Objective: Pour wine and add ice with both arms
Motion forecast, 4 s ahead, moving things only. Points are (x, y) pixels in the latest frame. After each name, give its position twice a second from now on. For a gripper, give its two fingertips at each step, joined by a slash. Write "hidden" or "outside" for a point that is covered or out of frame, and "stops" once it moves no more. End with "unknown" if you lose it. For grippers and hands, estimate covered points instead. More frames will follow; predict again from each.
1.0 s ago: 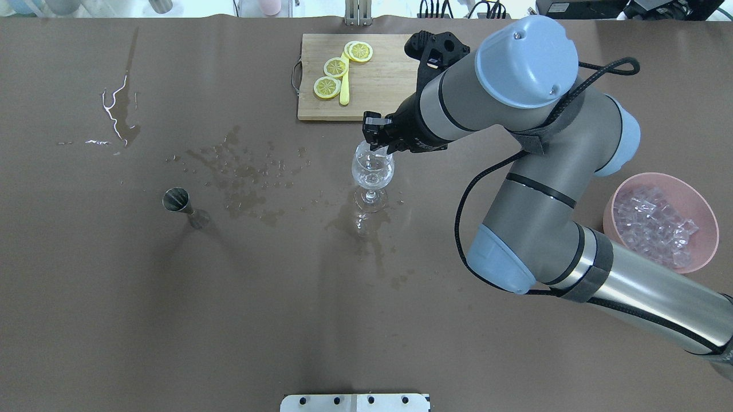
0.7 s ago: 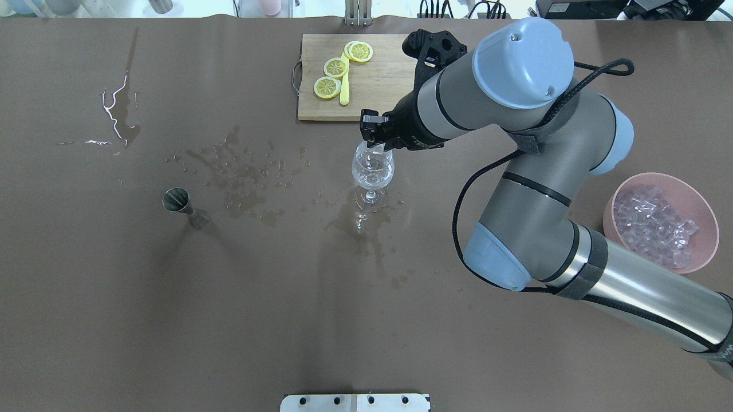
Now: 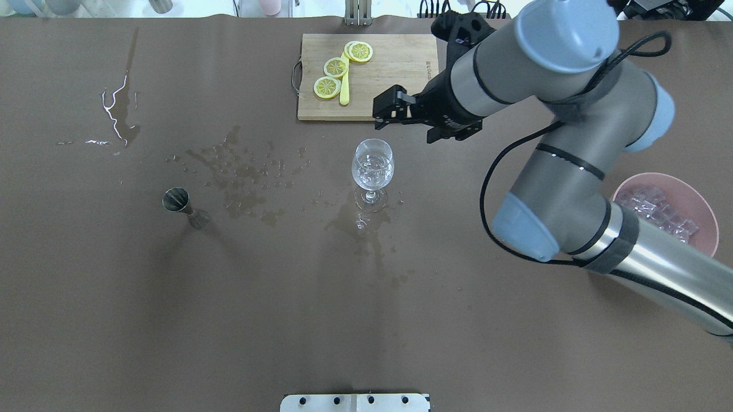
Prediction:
robot's right gripper: (380, 124)/(427, 136) (522, 111)/(565, 122) (671, 136)/(716, 129) outside outside outside stops

